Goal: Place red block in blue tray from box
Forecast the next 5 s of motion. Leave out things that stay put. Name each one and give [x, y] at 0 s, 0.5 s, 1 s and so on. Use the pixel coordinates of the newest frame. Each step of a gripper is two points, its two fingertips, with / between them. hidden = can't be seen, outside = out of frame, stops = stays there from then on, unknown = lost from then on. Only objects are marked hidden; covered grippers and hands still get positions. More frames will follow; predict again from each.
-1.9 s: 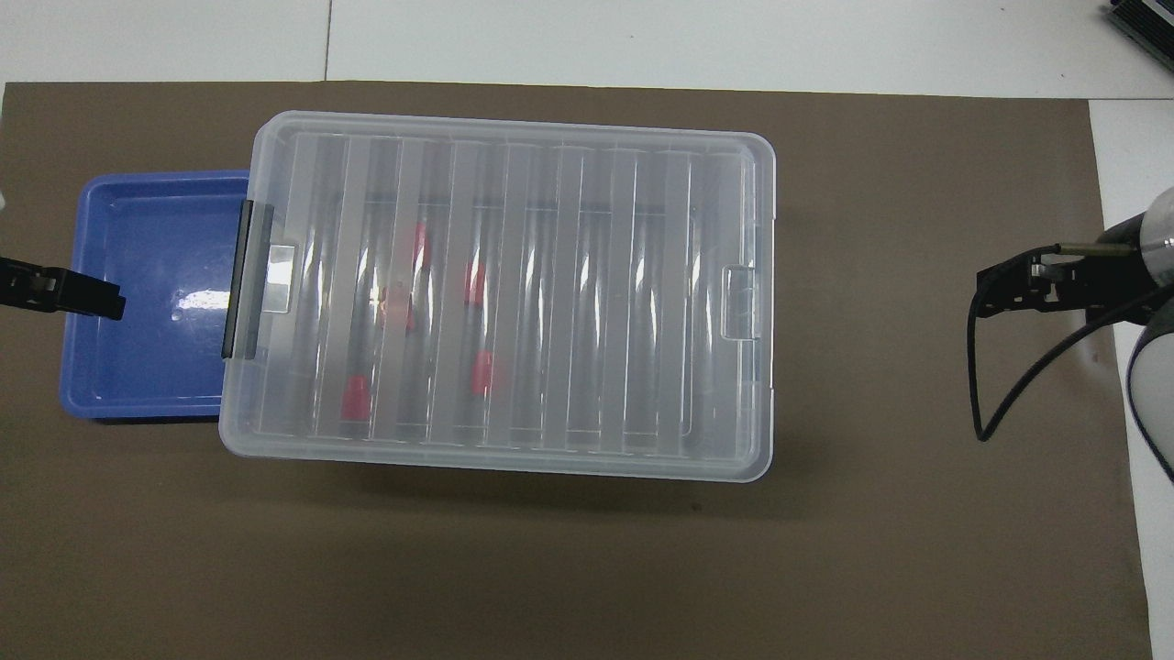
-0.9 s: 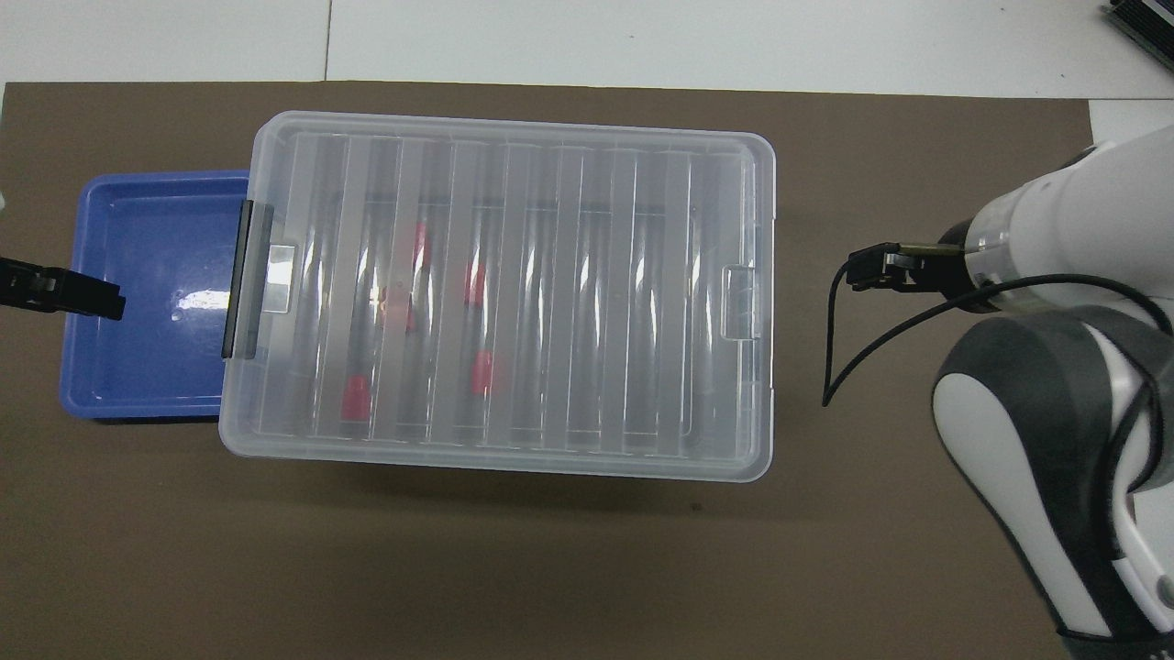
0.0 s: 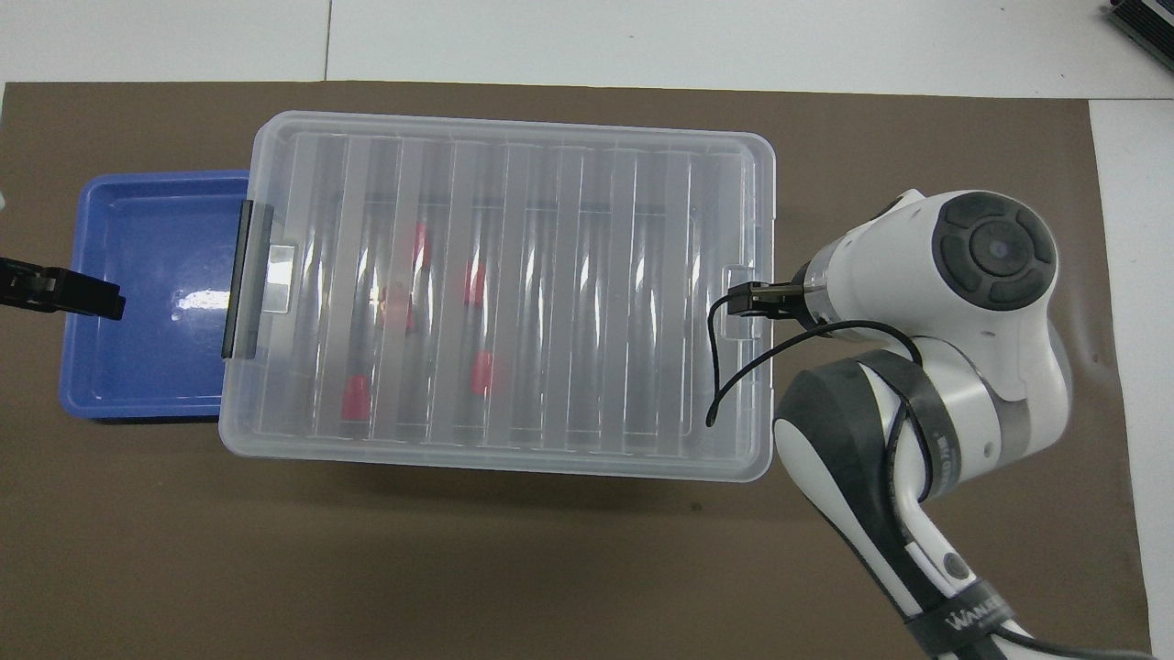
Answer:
clear plastic lid: [504, 293] [507, 293] [595, 299] [647, 299] [699, 302] [710, 302] stops
robot's left gripper: [110, 306]/[11, 294] [110, 306]/[11, 294] [110, 306]/[11, 294] [110, 306]/[11, 294] [110, 305]/[10, 294] [206, 288]/[106, 294] [319, 284]/[225, 296] [408, 291]/[331, 303] [417, 294]/[347, 306] [422, 296]/[357, 305] [425, 299]/[364, 305]
robot's right gripper: [825, 307]/[749, 304] [838, 322]/[762, 322] [916, 320]/[842, 329] [973, 310]/[903, 329] [1009, 310]/[940, 331] [1017, 311]/[948, 332] [1030, 302]/[953, 312] [1007, 290]/[918, 279] [1047, 288]/[952, 273] [1071, 309]/[973, 291] [1092, 321]/[994, 303]

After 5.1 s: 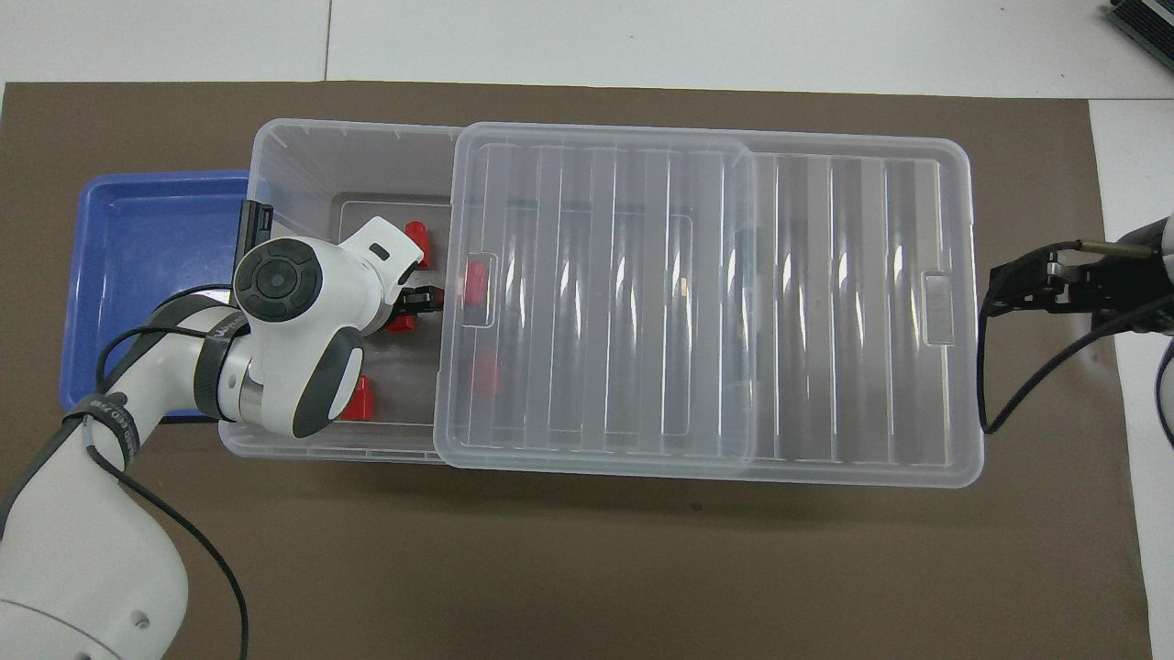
red block: [398, 310] [393, 311] [353, 300] [228, 283] [23, 286] [55, 293] [144, 308] [178, 306] [169, 308] stops
robot's left gripper: [426, 300]/[366, 307] [409, 307]/[384, 310] [379, 299]/[354, 302] [253, 276]/[221, 281] [49, 285]/[16, 285] [113, 299]/[84, 298] [167, 312]/[142, 309] [192, 310]/[169, 305] [182, 311]/[159, 306] [184, 303]/[119, 289] [121, 293]/[39, 280]
robot's right gripper: [1090, 322]/[992, 304] [1087, 322]/[989, 305] [1090, 323]/[992, 305] [1090, 323]/[992, 305] [1090, 323]/[992, 305] [1090, 323]/[992, 305] [1090, 323]/[992, 305] [1090, 303]/[1044, 295] [1065, 307]/[1064, 306] [1036, 315]/[1035, 315] [986, 315]/[985, 315]

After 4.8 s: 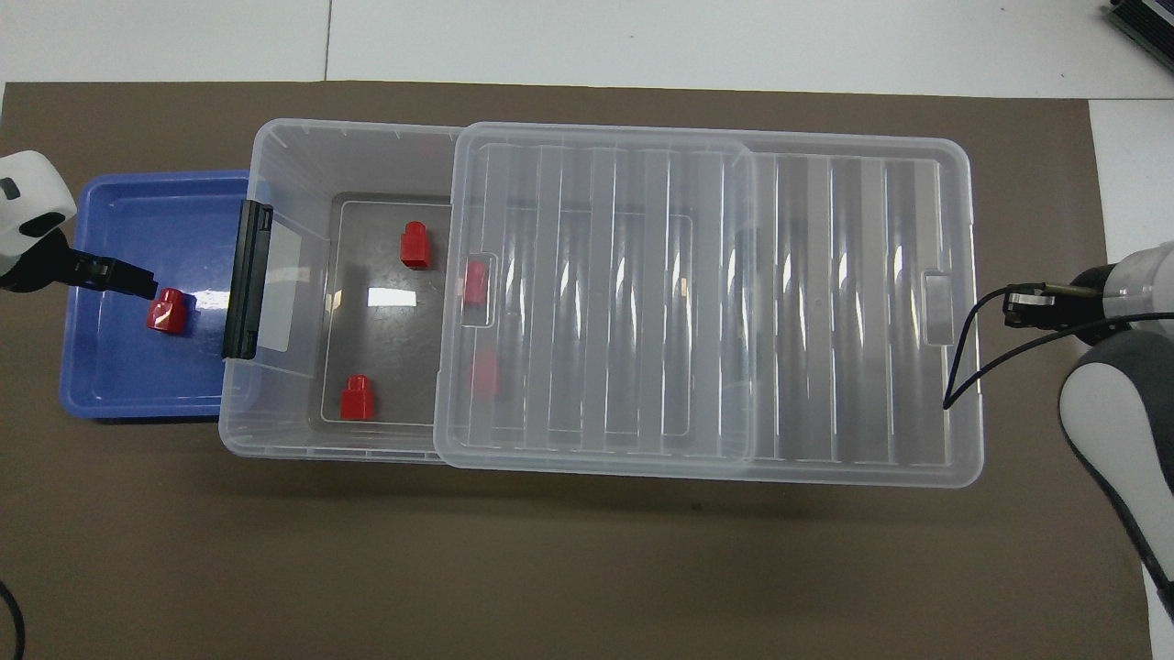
clear plastic lid: [710, 302] [702, 302] [649, 301] [557, 299] [513, 296] [503, 295] stops
robot's left gripper: [150, 288]/[77, 276] [85, 318]/outside [156, 364]/[55, 343] stops
robot's right gripper: [1008, 315]/[1007, 315] [963, 315]/[962, 315] [901, 318]/[901, 318] [820, 332]/[819, 332] [778, 343]/[778, 343] [776, 335]/[775, 336] [793, 311]/[792, 311] [787, 312]/[786, 312] [782, 309]/[781, 309] [773, 307]/[772, 307] [787, 300]/[786, 300]

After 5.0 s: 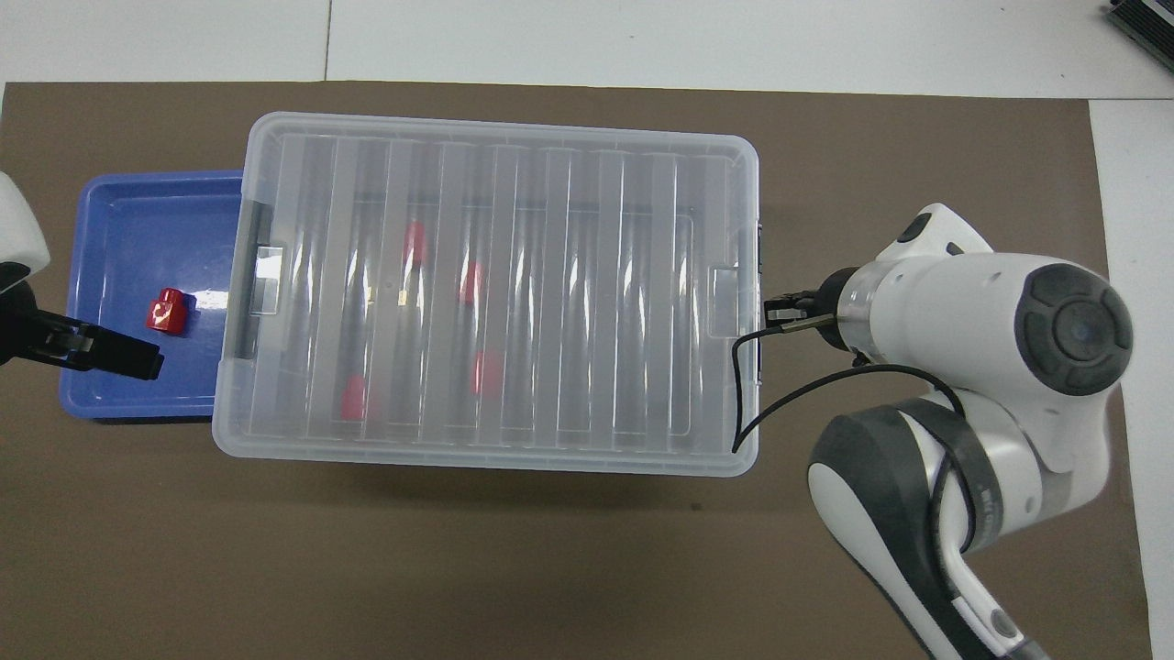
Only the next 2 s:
robot's right gripper: [789, 300]/[788, 300] [920, 299]/[877, 299] [1085, 292]/[992, 281] [1138, 275]/[1039, 259] [1122, 317]/[1022, 305]

